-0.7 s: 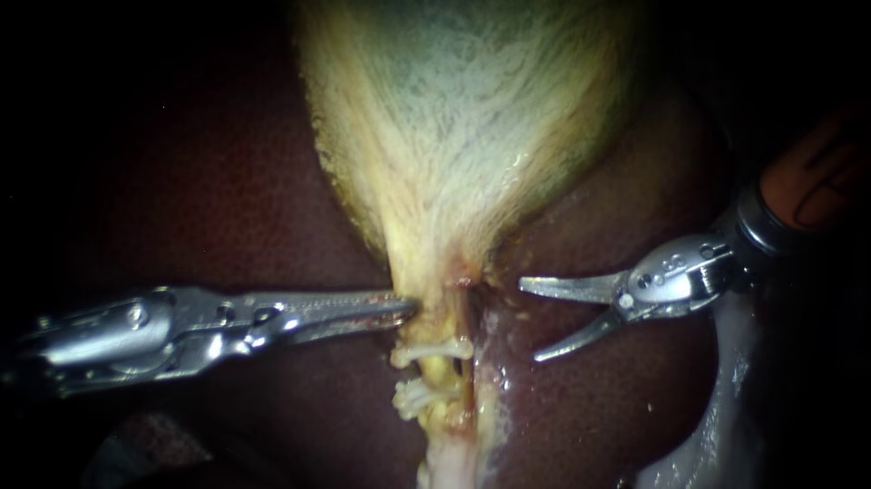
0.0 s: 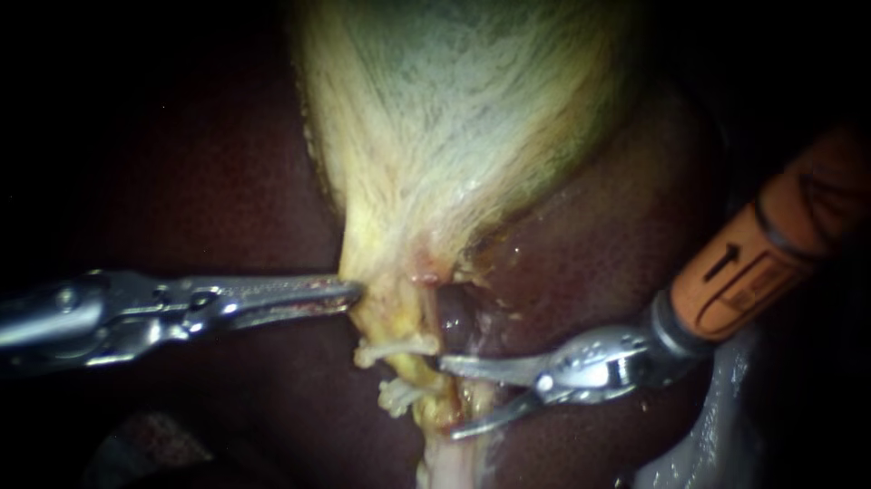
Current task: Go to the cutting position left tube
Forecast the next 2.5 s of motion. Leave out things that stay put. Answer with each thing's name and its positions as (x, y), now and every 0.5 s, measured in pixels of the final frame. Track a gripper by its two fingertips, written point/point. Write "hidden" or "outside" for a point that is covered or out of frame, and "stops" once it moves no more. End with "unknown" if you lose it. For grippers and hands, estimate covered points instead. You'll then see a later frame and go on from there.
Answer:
yellowish tube with white clips: (406, 356) (404, 358) (400, 362) (393, 366) stops
right gripper: (440, 363)/(450, 435) (406, 382)/(419, 448) (411, 361)/(419, 426) (382, 367)/(383, 434) (353, 366)/(356, 432) (336, 365)/(340, 431)

